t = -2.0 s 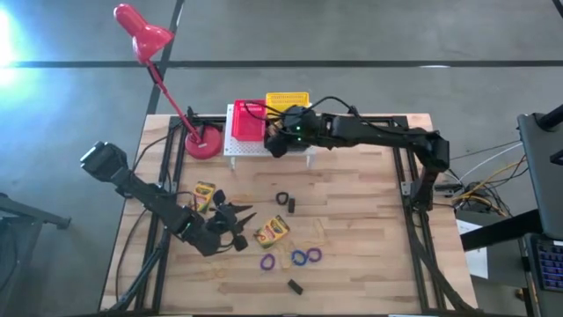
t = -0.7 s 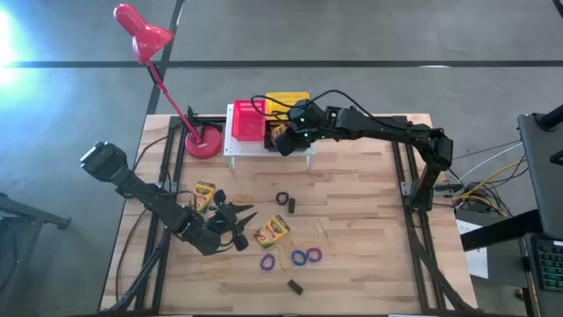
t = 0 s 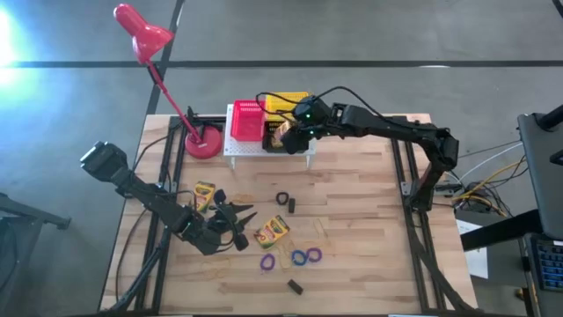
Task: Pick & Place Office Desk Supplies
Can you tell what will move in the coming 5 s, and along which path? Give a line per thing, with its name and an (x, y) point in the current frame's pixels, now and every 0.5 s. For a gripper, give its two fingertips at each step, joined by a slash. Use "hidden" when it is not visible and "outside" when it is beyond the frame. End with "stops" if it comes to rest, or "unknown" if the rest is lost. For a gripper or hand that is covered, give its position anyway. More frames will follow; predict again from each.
black eraser: (291, 205) (291, 205) (291, 205) (291, 205) (296, 213) (298, 226) (294, 226) stops
robot's left gripper: (254, 206)/(257, 212) (254, 206)/(257, 213) (254, 207)/(258, 213) (254, 207)/(257, 213) (254, 207)/(257, 214) (254, 207)/(257, 214) (254, 207)/(257, 213) (254, 207)/(257, 213) (254, 207)/(257, 213) (256, 207)/(259, 213) (286, 218)/(287, 234)
robot's right gripper: (286, 134)/(293, 128) (296, 156)/(303, 146) (300, 232)/(305, 221) (287, 212)/(294, 205) (293, 207)/(293, 207) (292, 228)/(292, 228) (291, 229)/(291, 229) stops

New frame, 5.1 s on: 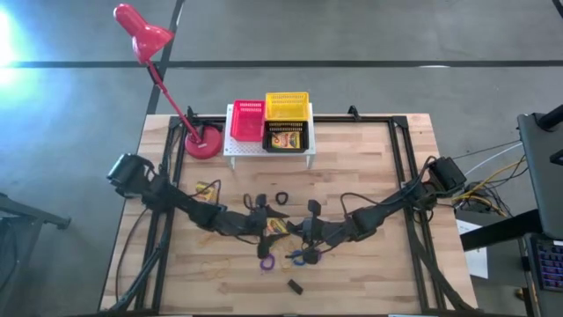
black eraser: (291, 226) (284, 221) (278, 215) (274, 217) (257, 159) (243, 114) (246, 115) (248, 116) stops
robot's left gripper: (289, 218)/(290, 235) (293, 227)/(293, 231) (280, 214)/(280, 216) (272, 214)/(273, 216) (254, 144)/(255, 145) (238, 109)/(242, 112) (250, 137)/(255, 148) (248, 221)/(250, 233) (257, 215)/(260, 226) stops
robot's right gripper: (287, 230)/(287, 230) (287, 230)/(287, 230) (300, 234)/(302, 226) (299, 216)/(304, 206) (294, 217)/(300, 208) (293, 216)/(298, 207) (294, 220)/(299, 210) (293, 226)/(298, 216) (275, 211)/(279, 202) (280, 210)/(281, 207) (287, 207)/(288, 205)

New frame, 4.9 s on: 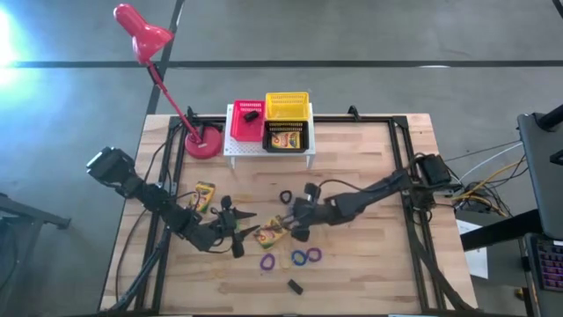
black hair tie: (286, 196) (286, 196) (283, 221) (281, 245) (277, 180) (292, 108) (291, 111) stops
robot's left gripper: (257, 216)/(260, 226) (257, 214)/(261, 225) (258, 215)/(261, 226) (258, 215)/(261, 225) (258, 215)/(261, 225) (258, 214)/(261, 225) (258, 214)/(261, 225) (258, 216)/(261, 226) (258, 215)/(261, 226) (258, 232)/(258, 243) (256, 244)/(255, 248)
robot's right gripper: (289, 210)/(289, 209) (280, 202)/(284, 195) (286, 216)/(287, 215) (280, 252)/(280, 251) (276, 185)/(276, 184) (289, 112)/(290, 112) (287, 107)/(291, 104) (295, 153)/(297, 145) (310, 254)/(309, 246) (295, 236)/(298, 227) (287, 226)/(291, 219)

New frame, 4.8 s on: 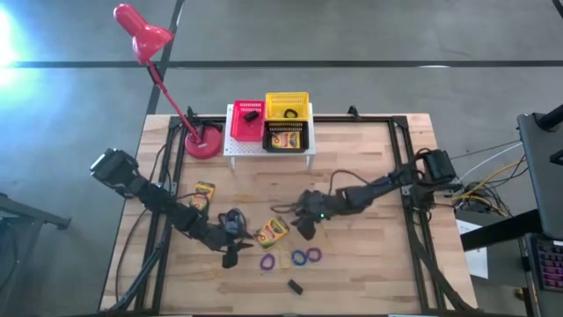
yellow crayon box: (272, 232) (273, 232) (274, 231) (277, 230) (279, 229) (281, 228) (281, 229) (281, 228) (283, 226) (285, 218) (285, 180)
robot's left gripper: (254, 239)/(254, 246) (263, 242)/(263, 242) (265, 236)/(265, 237) (261, 230)/(261, 230) (266, 223)/(266, 231) (276, 224)/(276, 240) (276, 229)/(276, 231) (276, 229)/(276, 232) (276, 223)/(277, 232) (259, 211)/(260, 223) (258, 214)/(260, 226)
robot's right gripper: (291, 224)/(295, 216) (281, 234)/(286, 228) (285, 231)/(287, 227) (289, 230)/(289, 229) (294, 228)/(294, 228) (291, 230)/(291, 230) (295, 245)/(296, 237) (289, 238)/(293, 225) (288, 229)/(288, 228) (293, 227)/(294, 226) (305, 162)/(305, 162)

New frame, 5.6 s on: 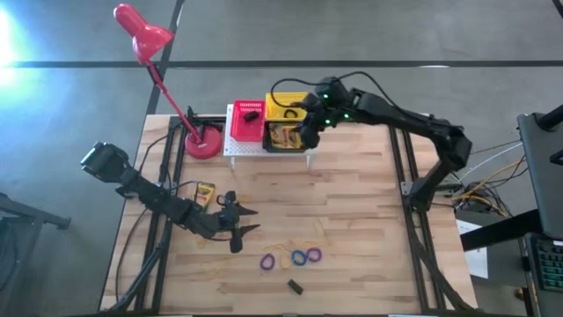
tan rubber band: (319, 230) (319, 230) (319, 230) (319, 230) (319, 230) (319, 223) (319, 208) (319, 192) (297, 140) (272, 108) (252, 119)
robot's left gripper: (258, 214)/(260, 226) (258, 214)/(260, 226) (258, 214)/(260, 226) (258, 214)/(260, 226) (259, 211)/(261, 223) (259, 211)/(261, 223) (259, 211)/(261, 223) (260, 204)/(263, 216) (268, 174)/(273, 185) (255, 158)/(260, 169) (236, 159)/(242, 169)
robot's right gripper: (294, 131)/(294, 131) (290, 135)/(291, 133) (299, 136)/(302, 129) (319, 231)/(321, 223) (317, 247)/(316, 236) (321, 245)/(320, 242) (329, 241)/(329, 241) (321, 203)/(321, 203) (302, 120)/(302, 120) (260, 99)/(260, 99) (249, 107)/(249, 103)

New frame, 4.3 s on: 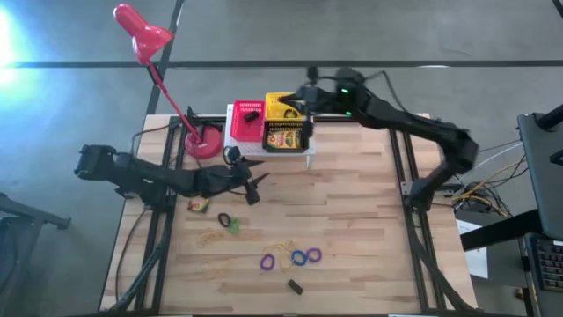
tan rubber band: (280, 103) (260, 114) (251, 121) stops
tan rubber band: (242, 198) (242, 198) (242, 198) (242, 198) (242, 198) hidden hidden (263, 158) (255, 118) (252, 118) (249, 119)
robot's left gripper: (264, 162)/(269, 173) (240, 154)/(245, 165) (238, 175)/(242, 185) (238, 191)/(241, 204) (236, 193)/(239, 202) (244, 194)/(247, 202) (259, 203)/(259, 204) (268, 144)/(268, 145) (247, 113)/(250, 118) (254, 142)/(256, 153) (212, 186)/(216, 190)
robot's right gripper: (280, 101)/(280, 101) (248, 103)/(248, 103) (262, 120)/(262, 114) (290, 199)/(290, 197) (291, 222)/(291, 220) (277, 224)/(277, 223) (290, 228)/(290, 227) (292, 221)/(293, 220) (287, 225)/(288, 224) stops

